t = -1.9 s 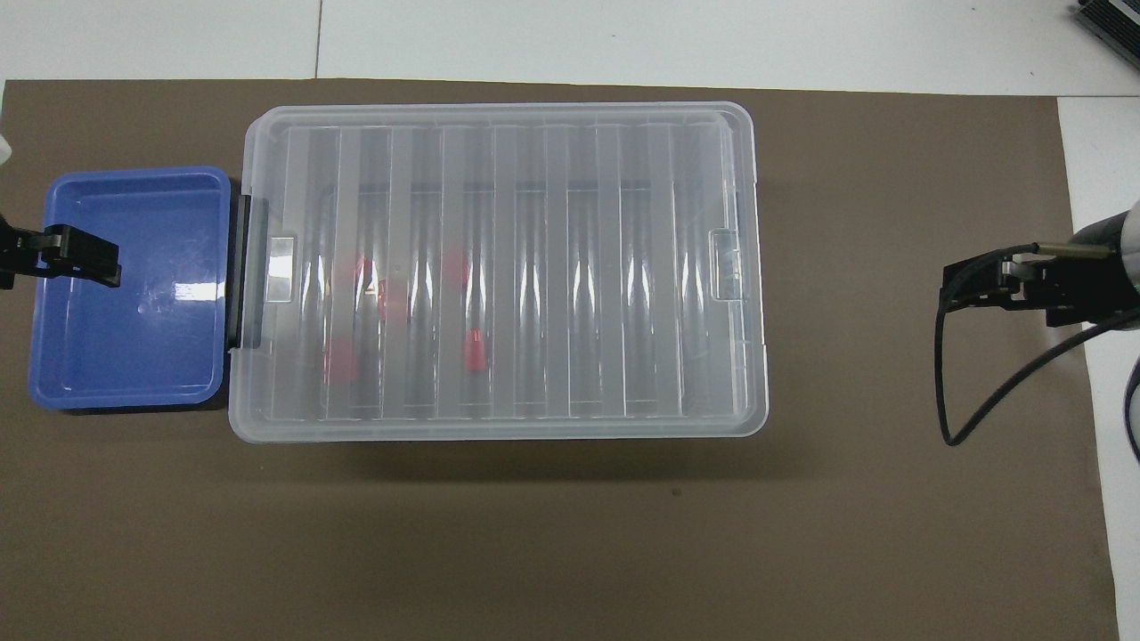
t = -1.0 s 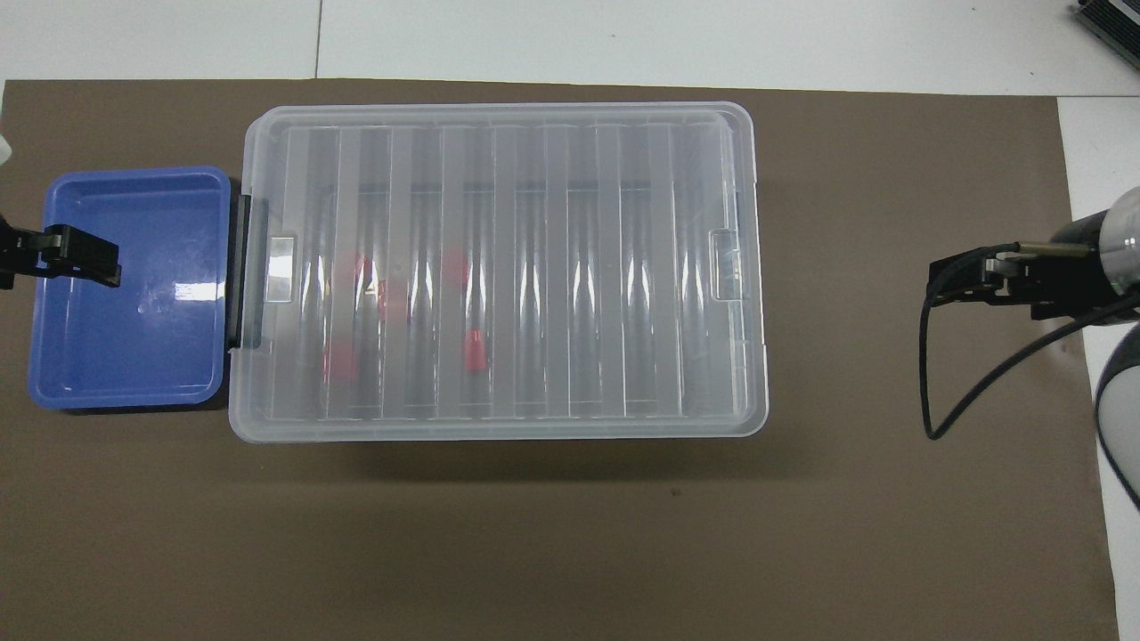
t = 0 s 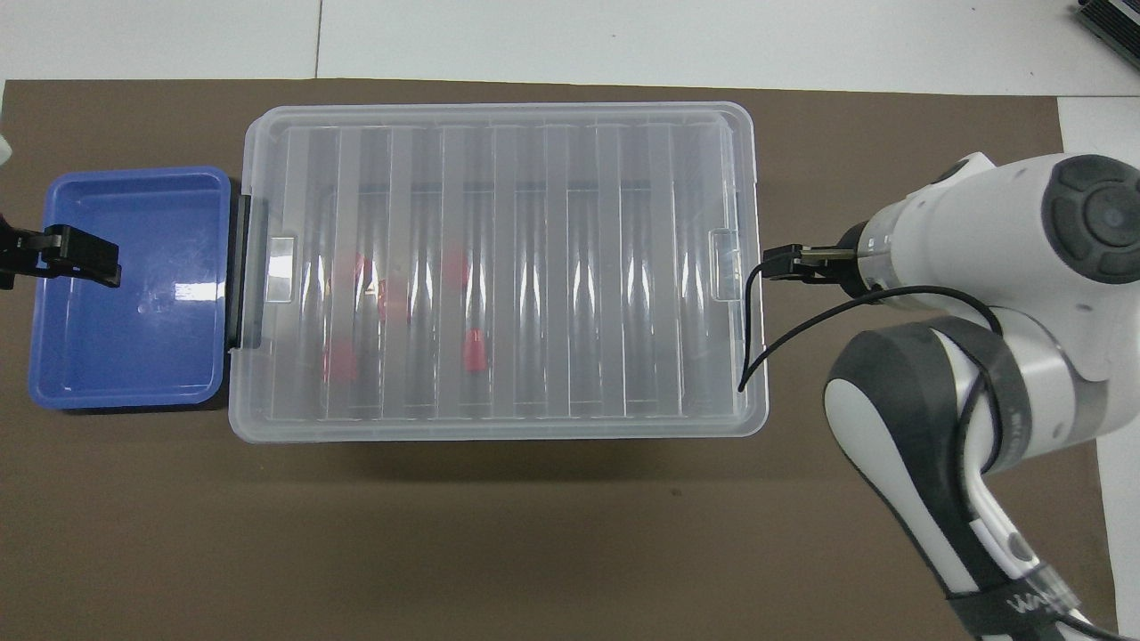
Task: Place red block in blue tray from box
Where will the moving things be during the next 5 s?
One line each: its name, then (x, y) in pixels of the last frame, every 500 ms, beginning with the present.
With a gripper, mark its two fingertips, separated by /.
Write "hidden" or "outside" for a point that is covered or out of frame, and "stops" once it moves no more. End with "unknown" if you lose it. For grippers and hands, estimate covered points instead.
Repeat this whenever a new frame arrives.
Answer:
clear ribbed plastic lid: (502, 271) (502, 271) (512, 271) (575, 269) (640, 268) (678, 267) (700, 267) stops
robot's left gripper: (106, 274)/(5, 277) (106, 274)/(5, 277) (106, 274)/(5, 277) (106, 274)/(5, 277) (120, 268)/(18, 278) (299, 240)/(215, 275) (364, 279)/(296, 306) (426, 296)/(365, 316) (418, 290)/(358, 310) (413, 282)/(353, 302) (409, 286)/(366, 300)
robot's right gripper: (849, 276)/(772, 271) (812, 281)/(737, 279) (828, 294)/(753, 295) (891, 289)/(818, 308) (951, 279)/(884, 309) (987, 269)/(922, 304) (1006, 270)/(940, 305) (1010, 273)/(936, 300) (972, 280)/(887, 283) (1012, 278)/(915, 274) (1014, 299)/(917, 295)

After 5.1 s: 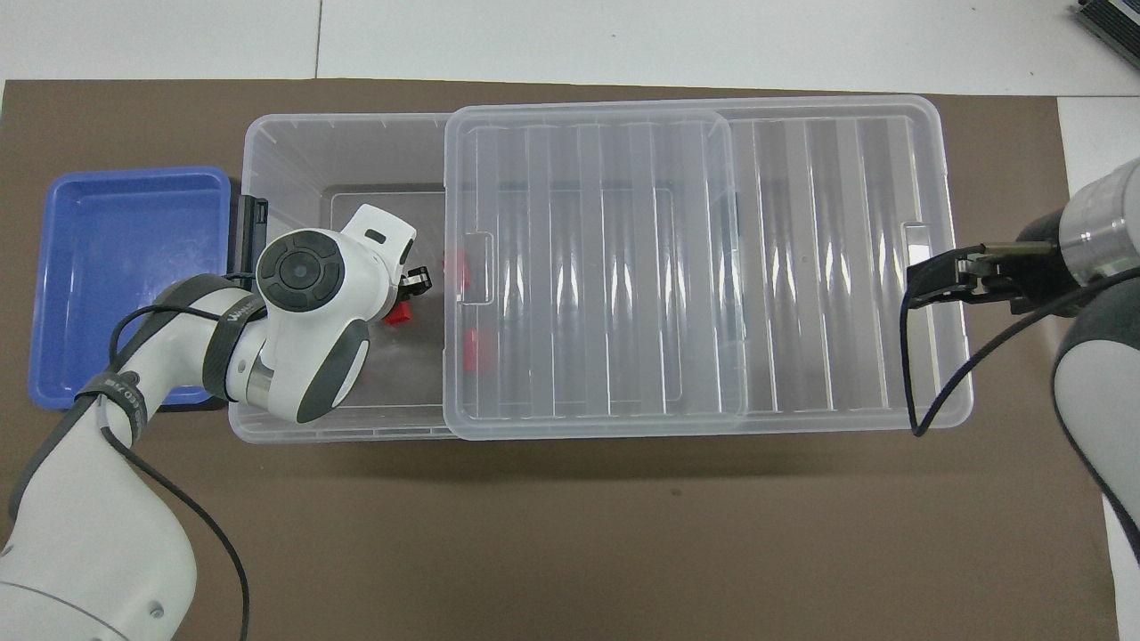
clear ribbed plastic lid: (700, 267) (700, 267) (700, 267) (700, 267) (700, 267) (700, 267) (700, 267) (697, 267) (656, 267) (589, 270) (535, 271)
red block: (394, 306) (385, 311) (310, 304) (145, 294) (55, 283) (99, 287) (131, 286) (141, 292) stops
robot's left gripper: (404, 288)/(373, 298) (394, 295)/(371, 302) (334, 291)/(306, 297) (163, 281)/(129, 283) (74, 271)/(44, 267) (112, 281)/(86, 277) (146, 280)/(122, 277) (152, 285)/(128, 282) (158, 287)/(135, 285) (160, 286)/(134, 284) (167, 287)/(122, 285)
robot's right gripper: (1011, 302)/(915, 297) (1014, 299)/(917, 295) (1016, 299)/(919, 294) (1016, 299)/(920, 294) (1019, 299)/(922, 294) (1007, 280)/(962, 276) (1010, 263)/(1009, 263) (985, 260)/(984, 260) (923, 256)/(922, 256) (848, 266)/(847, 266) (794, 278)/(794, 278)

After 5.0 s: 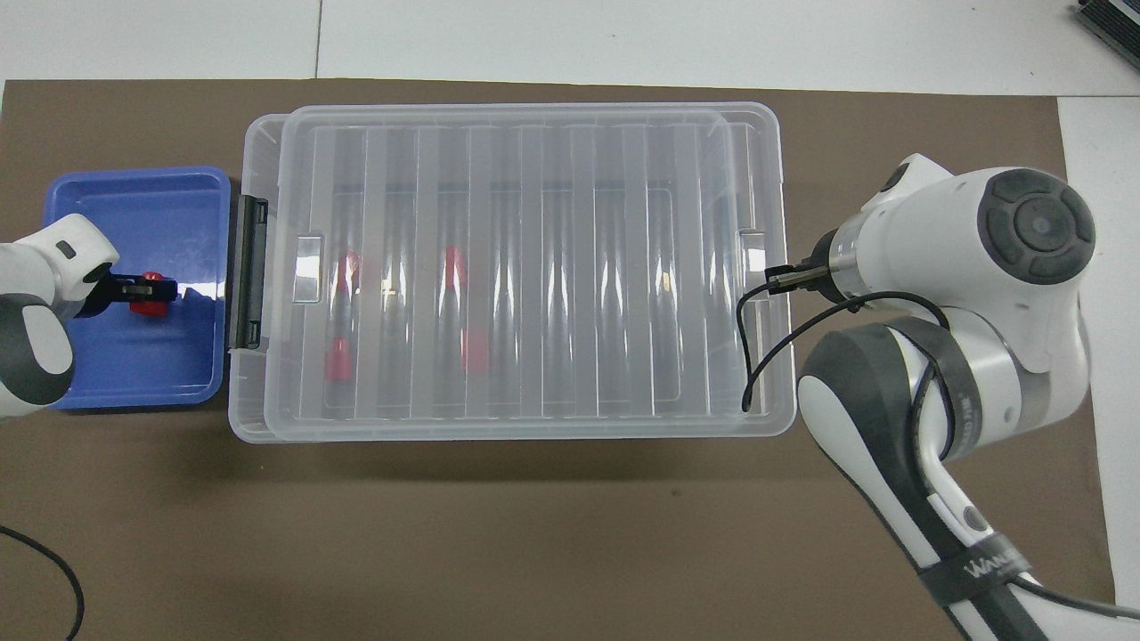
clear ribbed plastic lid: (531, 271) (509, 271) stops
robot's left gripper: (166, 287)/(121, 284) (116, 276)/(46, 270) (148, 288)/(60, 279) (164, 306)/(73, 297) (191, 318)/(104, 308) (185, 322)/(95, 309) (184, 332)/(94, 319) (183, 331)/(93, 318) (169, 329)/(78, 319) stops
robot's right gripper: (794, 278)/(793, 278) (773, 283)/(772, 283) (770, 283)/(770, 283) (769, 278)/(769, 278) (818, 260)/(817, 260) (939, 285)/(877, 283) (1003, 279)/(907, 274) (1005, 278)/(908, 273) (1012, 287)/(916, 281) (1025, 303)/(929, 295) (1029, 309)/(933, 299)

